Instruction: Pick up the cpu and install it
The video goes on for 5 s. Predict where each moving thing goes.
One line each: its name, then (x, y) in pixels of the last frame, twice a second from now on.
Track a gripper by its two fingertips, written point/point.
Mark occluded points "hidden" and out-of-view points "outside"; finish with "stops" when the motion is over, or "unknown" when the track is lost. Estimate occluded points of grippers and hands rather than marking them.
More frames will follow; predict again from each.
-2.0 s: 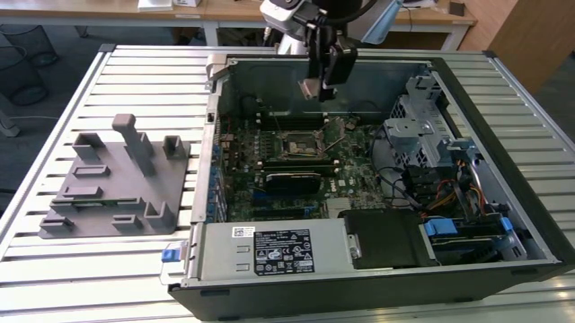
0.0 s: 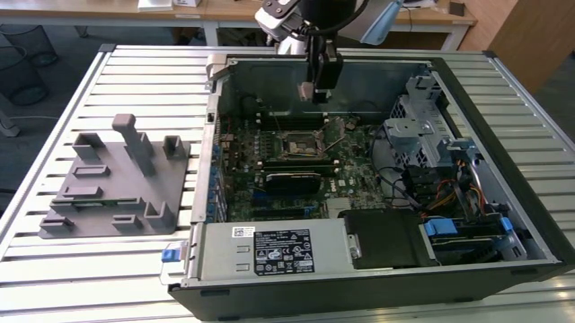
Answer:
square silver CPU: (313, 92) (312, 95) (312, 97) (311, 99) (310, 102) (309, 104) (308, 106) (306, 109) (304, 112) (303, 115) (303, 118)
gripper: (316, 109)/(311, 92) (315, 112)/(311, 95) (314, 115)/(310, 98) (314, 117)/(309, 101) (313, 120)/(309, 103) (312, 122)/(308, 105) (311, 123)/(307, 106) (309, 125)/(305, 109) (307, 127)/(303, 111) (305, 130)/(302, 114) (305, 133)/(302, 117)

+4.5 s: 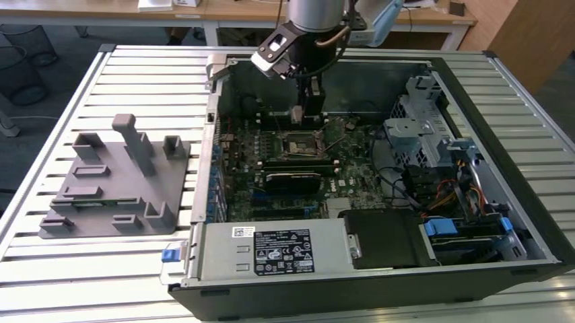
square silver CPU: (303, 115) (303, 118) (302, 121) (302, 124) (302, 127) (302, 129) (301, 132) (301, 134) (301, 137) stops
gripper: (305, 130)/(302, 114) (305, 133)/(302, 117) (305, 136)/(302, 120) (305, 139)/(302, 123) (304, 142)/(301, 127) (304, 145)/(301, 129) (303, 147)/(300, 131) (303, 149)/(300, 133) (302, 150)/(299, 135) stops

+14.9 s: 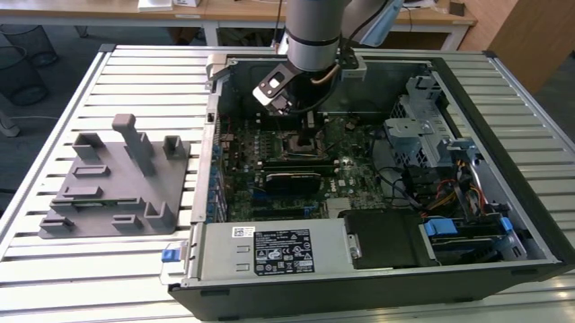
gripper: (302, 151)/(301, 138) (302, 146)/(301, 140) (302, 141)/(302, 141) (302, 140)/(302, 140) (302, 140)/(302, 140) (302, 139)/(302, 138) (302, 137)/(302, 136) (302, 135)/(302, 135) (303, 131)/(303, 131) (303, 124)/(303, 123) (304, 116)/(304, 116)

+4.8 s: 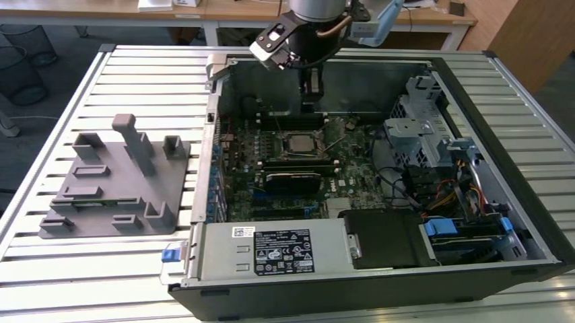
gripper: (304, 119)/(304, 118) (304, 117)/(304, 117) (306, 121)/(306, 121) (317, 121)/(317, 121) (327, 122)/(327, 122) (333, 125)/(333, 125) (344, 127)/(344, 127) (349, 128)/(349, 128) (350, 129)/(350, 128) (350, 131)/(350, 131) (345, 132)/(345, 132)

